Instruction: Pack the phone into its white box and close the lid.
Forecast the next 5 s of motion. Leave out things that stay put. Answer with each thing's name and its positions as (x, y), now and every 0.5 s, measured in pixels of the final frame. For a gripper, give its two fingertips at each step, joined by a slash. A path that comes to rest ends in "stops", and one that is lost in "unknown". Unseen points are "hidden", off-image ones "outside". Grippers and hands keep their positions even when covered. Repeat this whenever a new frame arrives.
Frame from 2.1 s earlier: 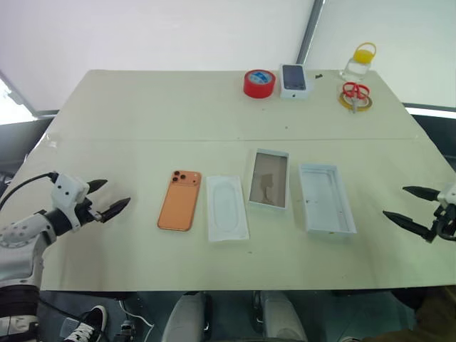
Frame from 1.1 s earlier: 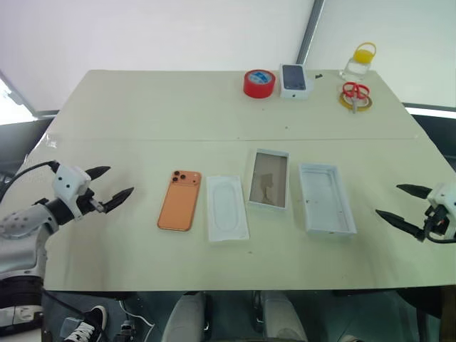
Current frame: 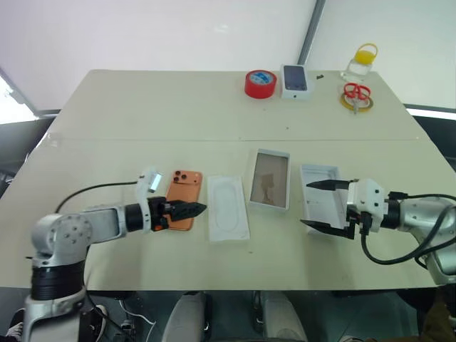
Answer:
white insert tray: (227, 208) (227, 208) (222, 194) (215, 175) (212, 166) (227, 166) (247, 172) (257, 181) (258, 185) stops
white box base with brown interior: (269, 180) (269, 180) (269, 180) (269, 180) (267, 182) (262, 186) (259, 190) stops
left gripper: (202, 205)/(207, 207) (225, 203)/(229, 204) (216, 192)/(218, 192) (203, 176)/(205, 176) (198, 167)/(200, 168) (212, 167)/(214, 168) (232, 172)/(234, 173) (244, 177)/(247, 177) (240, 170)/(246, 171) (195, 147)/(212, 158) (173, 137)/(192, 150)
right gripper: (306, 185)/(299, 220) (308, 183)/(300, 217) (291, 180)/(283, 212) (270, 177)/(263, 208) (258, 201)/(255, 215) (257, 202)/(255, 221) (276, 193)/(270, 222) (305, 186)/(295, 211) (299, 185)/(289, 205) (264, 177)/(262, 180) (255, 198)/(255, 199)

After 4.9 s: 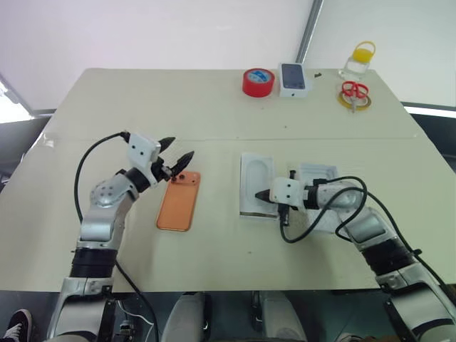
orange phone: (180, 200) (179, 201) (176, 201) (176, 201) (181, 200) (182, 201) (185, 194) (179, 177) (184, 174) (186, 173) (193, 171)
left gripper: (176, 138)/(195, 151) (166, 148)/(182, 158) (160, 180)/(168, 181) (162, 196)/(167, 195) (178, 199)/(185, 197) (185, 205)/(190, 204) (189, 199)/(192, 197) (183, 182)/(187, 180) (187, 179)/(190, 177) (189, 178)/(193, 176) (196, 176)/(200, 175)
right gripper: (255, 194)/(255, 196) (240, 200)/(240, 202) (204, 187)/(204, 189) (195, 203)/(195, 206) (197, 202)/(197, 204) (199, 201)/(199, 204) (203, 193)/(203, 195) (249, 196)/(249, 218) (255, 205)/(255, 222) (256, 210)/(255, 221) (250, 211)/(249, 224)

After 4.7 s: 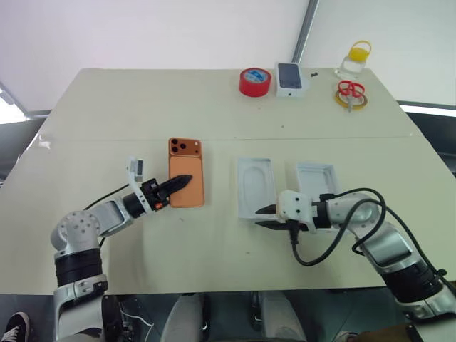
orange phone: (186, 172) (197, 170) (208, 168) (219, 169) (225, 178) (231, 188) (232, 191) (232, 192) (244, 193) (269, 194) (277, 196)
white insert tray: (256, 188) (248, 190) (240, 191) (233, 192) (233, 192) (233, 192) (233, 192) (233, 192) (245, 193) (270, 195) (278, 196)
white box base with brown interior: (256, 190) (248, 192) (240, 193) (233, 194) (233, 194) (233, 194) (233, 194) (233, 194) (245, 195) (270, 197) (278, 199)
white box lid with orange phone picture: (326, 199) (326, 199) (326, 199) (326, 199) (326, 199) (326, 199) (326, 199) (326, 199) (329, 199) (340, 199) (350, 198)
left gripper: (190, 177)/(193, 176) (201, 175)/(204, 174) (212, 173)/(215, 171) (222, 173)/(225, 172) (229, 179)/(234, 177) (236, 185)/(242, 183) (225, 188)/(232, 186) (203, 185)/(207, 185) (215, 186)/(217, 187) (246, 188)/(247, 190) (243, 182)/(244, 184)
right gripper: (255, 212)/(254, 223) (246, 211)/(246, 225) (238, 209)/(238, 227) (239, 197)/(238, 217) (250, 191)/(248, 209) (261, 184)/(258, 200) (260, 183)/(256, 200) (261, 184)/(259, 192) (269, 185)/(269, 187) (288, 185)/(288, 187) (297, 184)/(297, 186)

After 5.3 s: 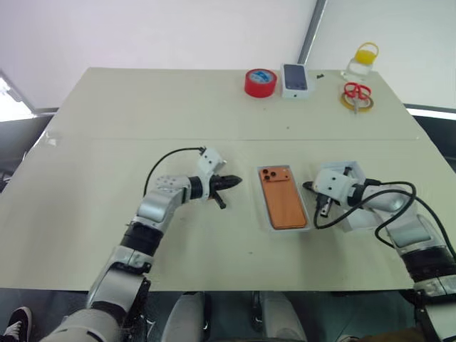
white box lid with orange phone picture: (356, 197) (358, 197) (358, 196) (358, 196) (352, 195) (332, 180) (271, 142) (250, 197) (255, 194) (271, 194) (275, 201)
left gripper: (241, 179)/(242, 180) (208, 167)/(221, 185) (201, 174)/(212, 204) (207, 188)/(216, 222) (206, 186)/(219, 218) (209, 187)/(217, 206) (212, 183)/(213, 185) (220, 182)/(222, 183) (238, 186)/(240, 188) (254, 190)/(256, 191) (242, 197)/(244, 199)
right gripper: (303, 184)/(302, 186) (321, 164)/(306, 186) (333, 208)/(323, 210) (323, 212)/(316, 212) (333, 205)/(329, 206) (318, 189)/(316, 189) (263, 156)/(261, 154) (246, 207)/(243, 206) (250, 196)/(247, 195) (288, 194)/(286, 193) (306, 183)/(302, 185)

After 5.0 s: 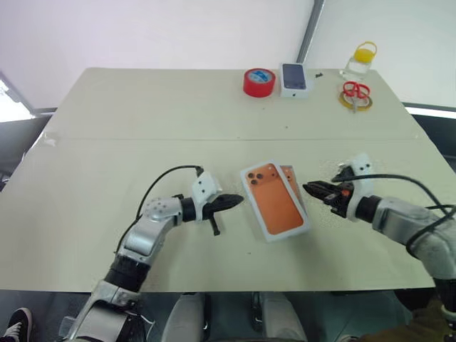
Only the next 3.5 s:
white box lid with orange phone picture: (275, 201) (275, 201) (280, 198) (283, 196) (286, 196) stops
left gripper: (242, 197)/(244, 199) (247, 199)/(249, 201) (253, 193)/(254, 195) (256, 186)/(257, 187) (260, 175)/(261, 177) (263, 158)/(265, 160) (264, 168)/(267, 171) (211, 169)/(222, 180)
right gripper: (306, 183)/(302, 185) (299, 184)/(297, 186) (297, 183)/(296, 185) (300, 182)/(299, 184) (302, 178)/(301, 181) (301, 170)/(299, 172) (294, 198)/(290, 202) (325, 182)/(310, 198)

